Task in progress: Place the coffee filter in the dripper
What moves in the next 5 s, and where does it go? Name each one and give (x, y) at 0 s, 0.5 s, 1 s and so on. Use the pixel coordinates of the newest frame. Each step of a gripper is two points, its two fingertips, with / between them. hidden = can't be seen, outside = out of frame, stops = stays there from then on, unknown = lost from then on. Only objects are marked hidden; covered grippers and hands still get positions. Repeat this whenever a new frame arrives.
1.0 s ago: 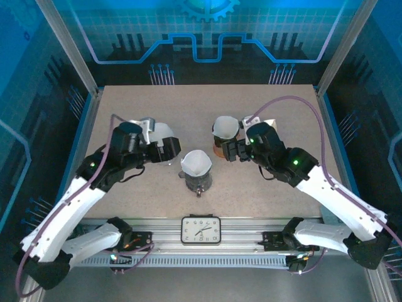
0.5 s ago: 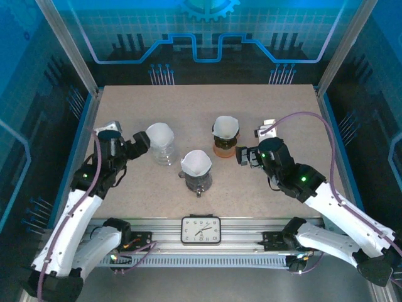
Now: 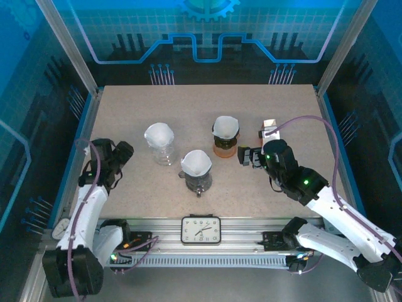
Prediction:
clear glass dripper with white filter: (161, 143) (161, 143) (163, 143) (171, 144) (175, 145) stops
robot's left gripper: (116, 161)/(127, 148) (139, 149)/(139, 149) (151, 151)/(151, 151) (162, 151)/(162, 150) (155, 148)/(155, 147) (123, 147)/(142, 136) (121, 148)/(143, 143) (124, 145)/(145, 142) stops
robot's right gripper: (243, 146)/(269, 143) (244, 146)/(269, 143) (245, 145)/(270, 142) (245, 146)/(269, 144) (244, 147)/(268, 145) (244, 149)/(268, 147) (245, 148)/(268, 147) (244, 148)/(268, 147) (252, 149)/(276, 149) (262, 148)/(285, 146) (262, 142)/(284, 140)

